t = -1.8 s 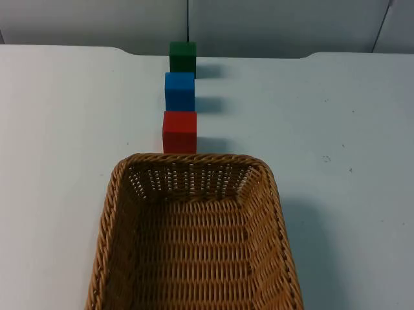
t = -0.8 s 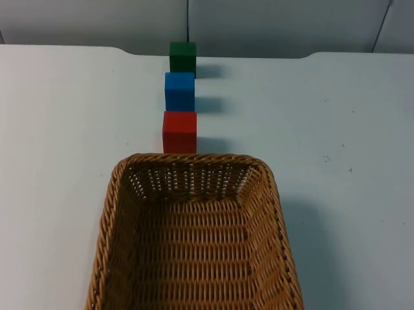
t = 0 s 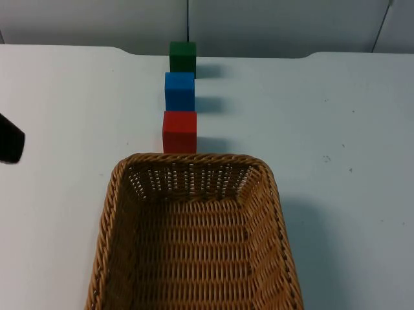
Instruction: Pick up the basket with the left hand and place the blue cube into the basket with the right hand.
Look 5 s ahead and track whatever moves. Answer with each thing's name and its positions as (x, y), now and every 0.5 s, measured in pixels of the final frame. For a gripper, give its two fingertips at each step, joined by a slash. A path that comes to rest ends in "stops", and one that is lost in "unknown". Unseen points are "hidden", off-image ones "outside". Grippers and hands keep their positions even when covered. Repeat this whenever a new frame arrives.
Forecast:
brown wicker basket: (195, 247) (195, 247) (195, 247) (195, 247) (193, 247) (191, 249) (192, 245) (136, 191) (80, 155) (52, 152) (24, 150)
robot's left gripper: outside/(1, 171) outside/(71, 270) (37, 306)/(108, 307) (47, 309)/(118, 308) (58, 305)/(127, 301) (78, 306)/(111, 302) (95, 303)/(104, 301) (67, 221)/(75, 218) outside outside outside

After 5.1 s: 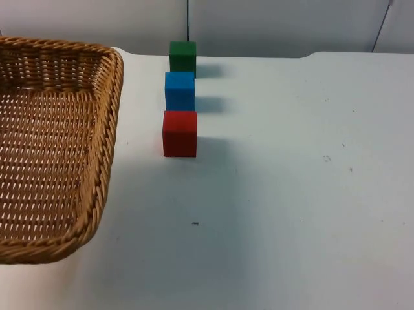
blue cube: (180, 92) (180, 92) (180, 92) (180, 92) (180, 92) (180, 92) (180, 92) (182, 92) (188, 61) (194, 14) hidden
robot's right gripper: outside outside outside (170, 20)/(225, 25) (154, 58)/(204, 64) (157, 78)/(204, 87) (158, 85)/(201, 93) (166, 90)/(193, 95) (172, 81)/(199, 85) outside outside

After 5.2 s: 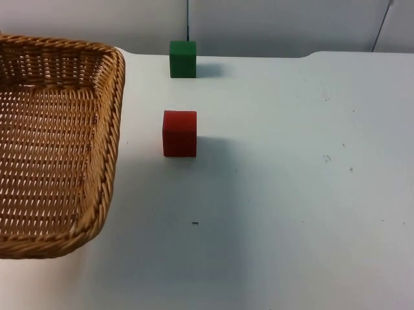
brown wicker basket: (21, 145) (32, 148) (30, 147) (30, 146) (31, 149) (29, 152) (27, 157) (24, 170) (20, 181) (14, 186) (14, 186)
blue cube: hidden (72, 67) (56, 148) (52, 143) (50, 149) (48, 151) (46, 159) (44, 171) (41, 182) (38, 184) (38, 184)
robot's right gripper: outside (43, 67)/(84, 53) (30, 149)/(68, 133) (27, 145)/(65, 129) (12, 142)/(72, 117) outside outside outside outside outside outside

